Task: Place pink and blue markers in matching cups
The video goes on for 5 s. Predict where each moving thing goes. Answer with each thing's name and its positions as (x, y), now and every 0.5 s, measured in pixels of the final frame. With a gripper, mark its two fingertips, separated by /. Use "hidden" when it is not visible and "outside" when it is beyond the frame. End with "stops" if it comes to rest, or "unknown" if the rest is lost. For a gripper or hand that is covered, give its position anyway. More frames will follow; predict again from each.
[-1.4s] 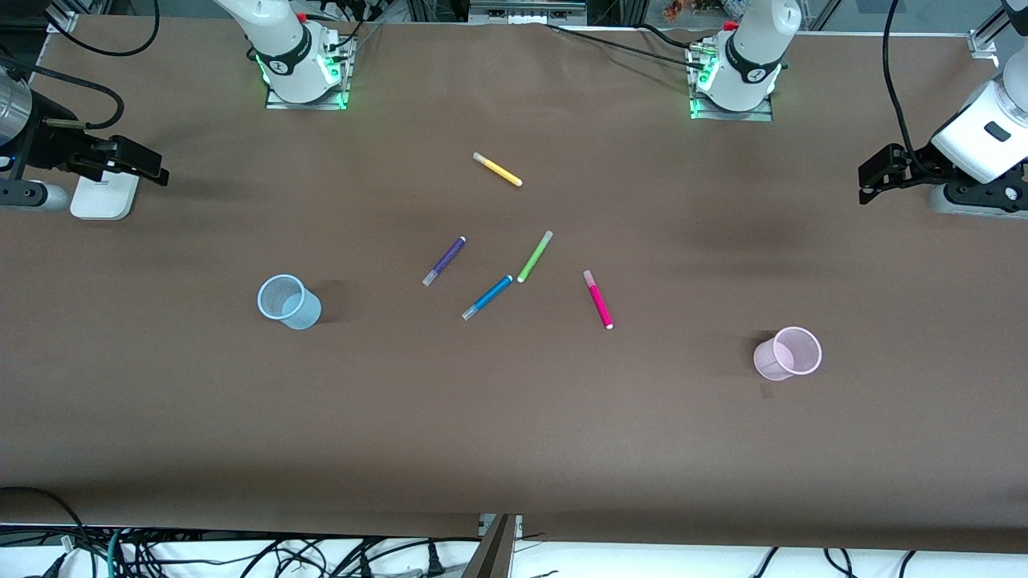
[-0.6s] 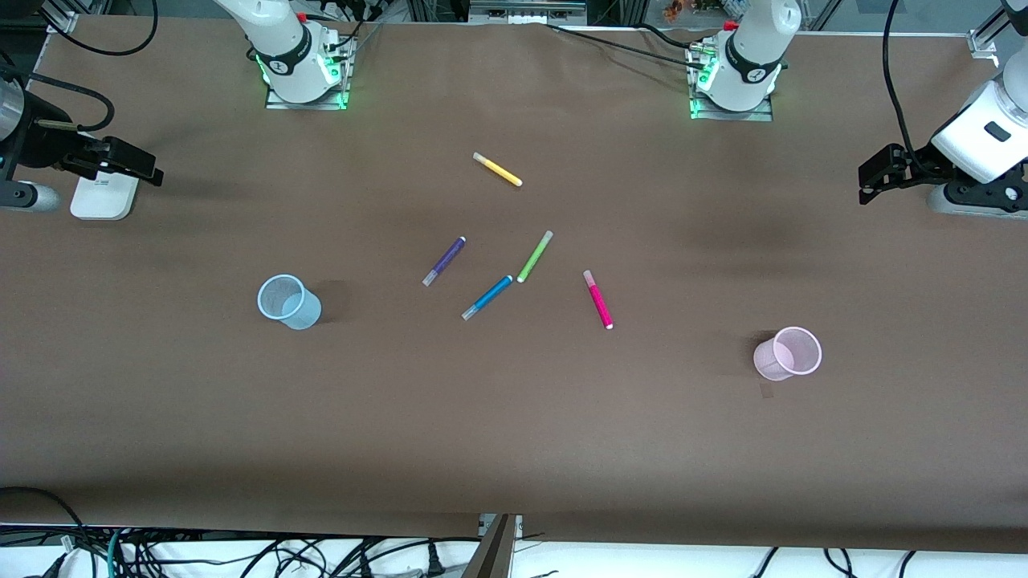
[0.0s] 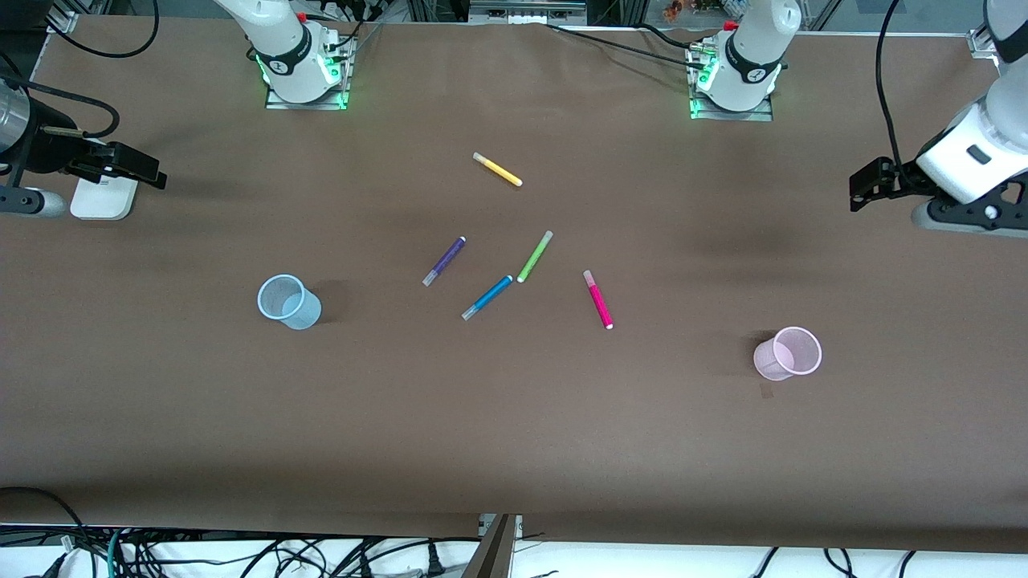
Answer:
robot's left gripper: (852, 207)/(917, 212) (829, 201)/(888, 207) (783, 228)/(836, 230) (722, 276)/(771, 273) (709, 288)/(756, 285) (706, 289)/(753, 287) (683, 287)/(729, 286) (672, 287)/(716, 285) (625, 287)/(666, 281) (594, 286)/(634, 278) (580, 284)/(618, 275)
robot's right gripper: (102, 178)/(161, 183) (115, 188)/(174, 193) (193, 212)/(248, 225) (309, 248)/(353, 274) (403, 265)/(436, 295) (439, 279)/(466, 310) (459, 288)/(485, 319) stops

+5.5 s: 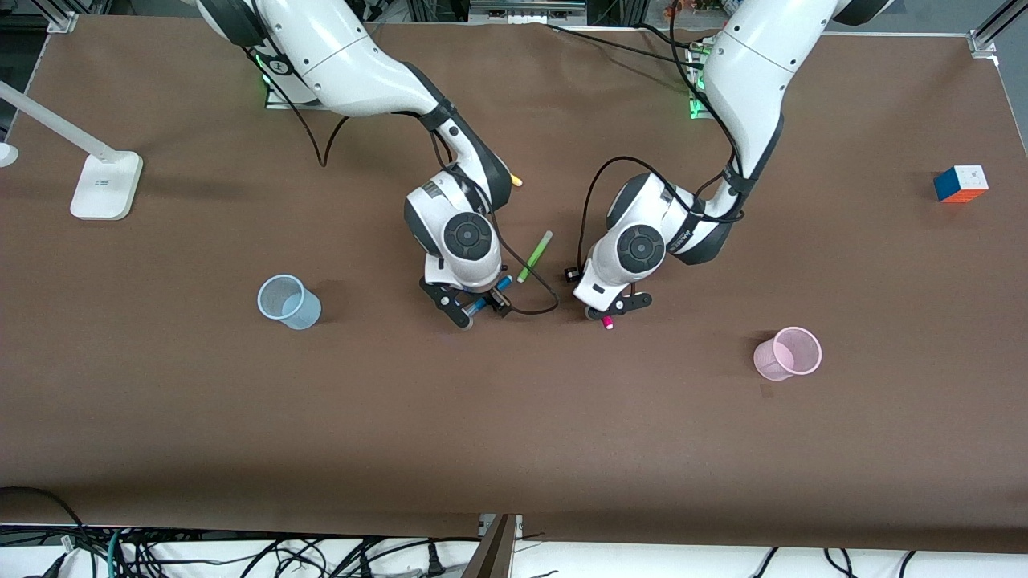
blue marker: (487, 297) (485, 297) (469, 295) (453, 293) (416, 288) (332, 276) (249, 263) (273, 274) (283, 286) (286, 294) (288, 297)
pink marker: (598, 300) (598, 300) hidden hidden hidden hidden (800, 353) (795, 347) stops
robot's left gripper: (581, 274)/(598, 270) (585, 272)/(592, 270) (595, 273)/(602, 271) (635, 268)/(642, 267) (717, 263)/(726, 263) (818, 283)/(828, 286) (853, 299)/(860, 305) (839, 304)/(846, 311) (818, 299)/(842, 324) (791, 286)/(832, 315) (777, 274)/(826, 291)
robot's right gripper: (468, 279)/(495, 308) (471, 280)/(498, 307) (480, 290)/(496, 303) (482, 294)/(488, 299) (408, 278)/(415, 282) (292, 255)/(299, 259) (250, 256)/(254, 260) (276, 267)/(280, 271) (276, 276)/(283, 283) (240, 275)/(266, 293) (144, 238)/(194, 248)

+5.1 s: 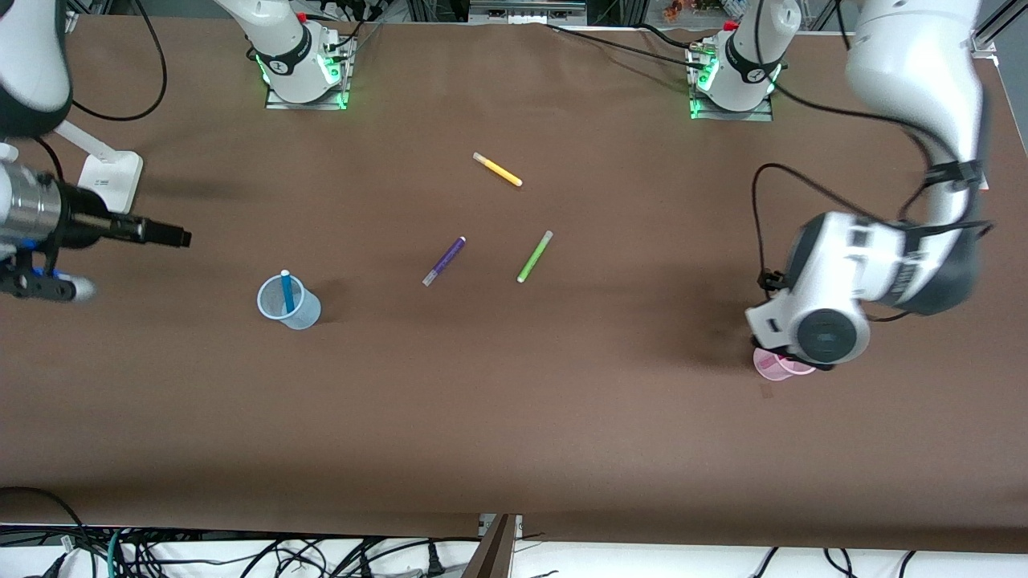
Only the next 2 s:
robot's left gripper: (780, 274)/(831, 289) (837, 260)/(898, 268) (891, 237)/(965, 242) (879, 219)/(951, 222) (860, 209)/(927, 214)
robot's right gripper: (131, 229)/(186, 239) (117, 214)/(179, 223) (115, 212)/(179, 221) (110, 174)/(174, 183) (109, 166)/(170, 176)

